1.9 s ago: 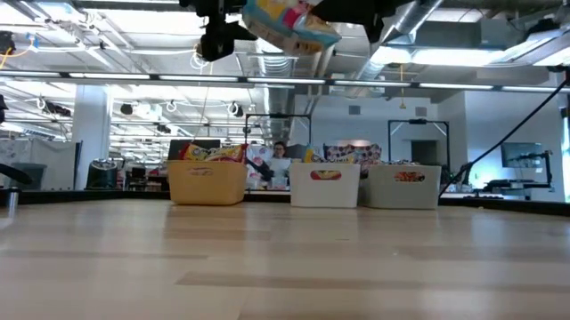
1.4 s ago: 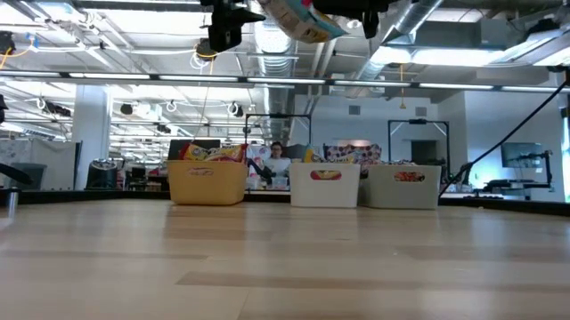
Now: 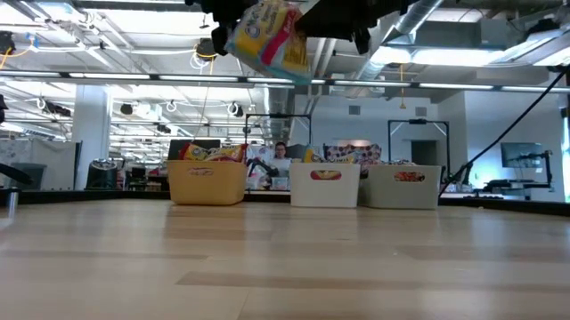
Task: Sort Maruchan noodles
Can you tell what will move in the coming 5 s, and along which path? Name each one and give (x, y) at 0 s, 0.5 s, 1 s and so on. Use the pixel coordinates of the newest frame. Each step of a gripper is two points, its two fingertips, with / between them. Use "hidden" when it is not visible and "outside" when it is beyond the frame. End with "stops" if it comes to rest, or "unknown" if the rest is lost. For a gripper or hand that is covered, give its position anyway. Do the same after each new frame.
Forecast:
yellow and teal Maruchan noodle packet: (270, 39) (254, 43) (239, 47) (232, 48) (232, 48) (232, 47) (235, 54) (247, 66) (294, 54) (323, 72) (345, 100)
robot's left gripper: (265, 11)/(265, 11) (261, 13)/(261, 13) (249, 8)/(249, 8) outside outside outside (248, 3)/(248, 3) (253, 17)/(252, 10) (265, 13)/outside stops
robot's right gripper: (295, 26)/(298, 33) (307, 9)/(313, 26) outside/(309, 3) outside outside/(263, 1) outside/(250, 21) (248, 29)/(248, 37) (257, 38)/(256, 44) (302, 32)/(301, 38) (362, 56)/(361, 60) (348, 84)/(349, 87)

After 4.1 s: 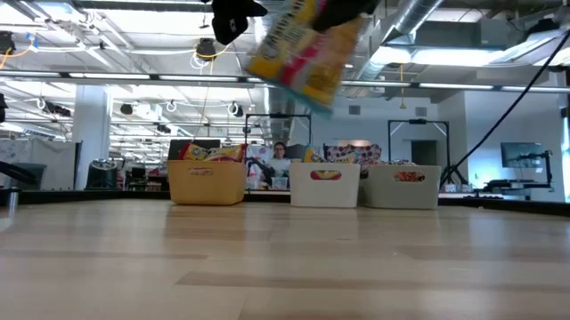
yellow and teal Maruchan noodle packet: (305, 50) (327, 78) (342, 105) (330, 125) (326, 136) (322, 146) (319, 153) (320, 155) (321, 157) (321, 159) (321, 169)
robot's right gripper: (317, 31)/(316, 36) (363, 66)/(362, 69) (343, 86)/(344, 89) (330, 114)/(332, 116) (326, 133)/(328, 135) (321, 137)/(326, 141) (321, 135)/(330, 143) (338, 100)/(345, 109) (340, 107)/(346, 112) (333, 143)/(342, 147) (335, 163)/(346, 166)

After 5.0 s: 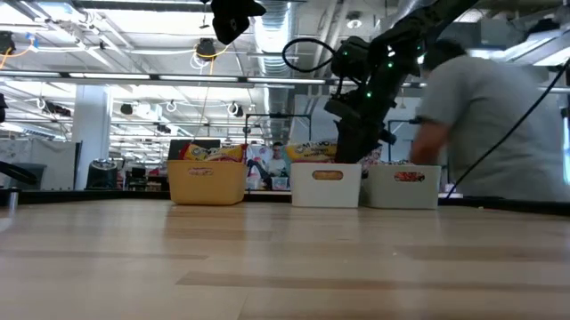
robot's left gripper: (265, 10)/outside (265, 10)/outside (265, 10)/outside (264, 14)/outside (234, 31)/(232, 15) (133, 19)/outside outside outside outside outside outside
robot's right gripper: (335, 163)/(346, 166) (325, 117)/(335, 124) (329, 150)/(339, 155) (333, 147)/(343, 153) (340, 89)/(348, 99) (355, 31)/(357, 49) (365, 22)/(365, 44) (370, 12)/(369, 36) (372, 6)/(370, 32) stops

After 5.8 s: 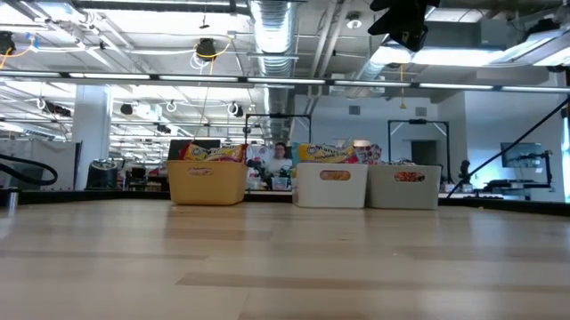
black Fire Noodle packet: hidden (2, 210) (43, 187) (94, 158) (138, 136) (148, 137) (160, 133) (178, 124) (196, 112) (198, 91) (202, 97)
robot's left gripper: outside outside (54, 126)/(54, 126) (129, 103)/(129, 103) (156, 94)/(156, 94) (165, 95)/(165, 95) (176, 90)/(176, 90) (189, 87)/(189, 87) (210, 76)/(210, 76) (222, 65)/(222, 65) (224, 68)/(224, 68)
robot's right gripper: (372, 7)/(370, 32) (372, 7)/(370, 32) (360, 2)/(360, 27) (347, 23)/(350, 50) (319, 39)/(326, 80) (275, 60)/(287, 110) (253, 78)/(268, 129) (246, 76)/(261, 126) (244, 76)/(260, 126) (239, 66)/(249, 105) (245, 83)/(245, 84)

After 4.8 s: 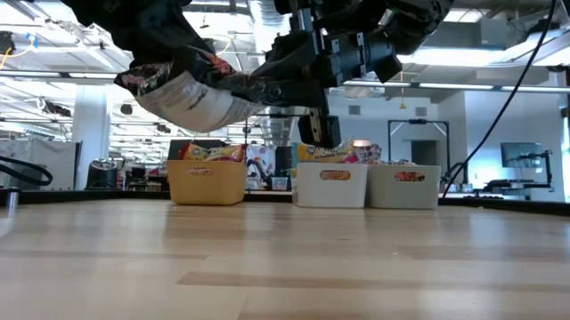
black Fire Noodle packet: (198, 90) (208, 108) (276, 106) (344, 104) (374, 110) (392, 116) (405, 129) (406, 150) (403, 150) (401, 152) (401, 156)
robot's left gripper: (222, 65)/(222, 65) (233, 70)/(234, 62) (254, 37)/(254, 21) (252, 38)/(253, 22) (251, 41)/(251, 25) (251, 43)/(251, 28) (251, 43)/(251, 28) (249, 51)/(249, 36) (249, 59)/(250, 46) stops
robot's right gripper: (242, 80)/(245, 91) (252, 91)/(252, 92) (314, 99)/(315, 100) (370, 90)/(370, 91) (400, 96)/(400, 96) (411, 104)/(411, 104) (425, 111)/(425, 110) (422, 136)/(422, 136) (410, 129)/(410, 129) (415, 140)/(415, 140) (419, 150)/(416, 148)

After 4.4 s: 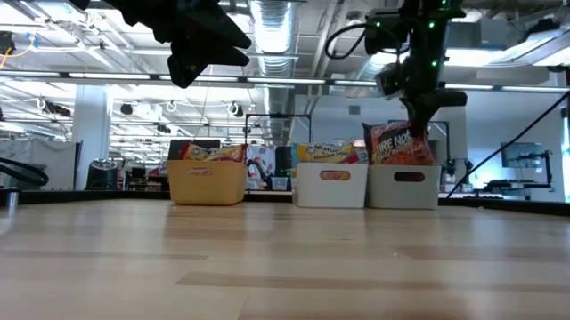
black Fire Noodle packet: (401, 151) (401, 156) (401, 160) (401, 161) stops
robot's left gripper: (249, 59)/(250, 45) (248, 60)/(249, 46) (248, 60)/(249, 46) (248, 60)/(249, 47) (248, 60)/(249, 47) (243, 68)/(244, 56) (243, 69)/(244, 56) (246, 63)/(247, 50) (245, 38)/(244, 22) (244, 30)/(243, 15) (243, 34)/(242, 20)
robot's right gripper: (414, 135)/(414, 134) (418, 149)/(417, 148) (423, 140)/(418, 136) (406, 118)/(404, 118) (407, 146)/(405, 146) (403, 161)/(403, 160) (409, 153)/(408, 153) (379, 119)/(381, 121) (351, 154)/(353, 154) (347, 163)/(349, 162) (348, 177)/(349, 176)

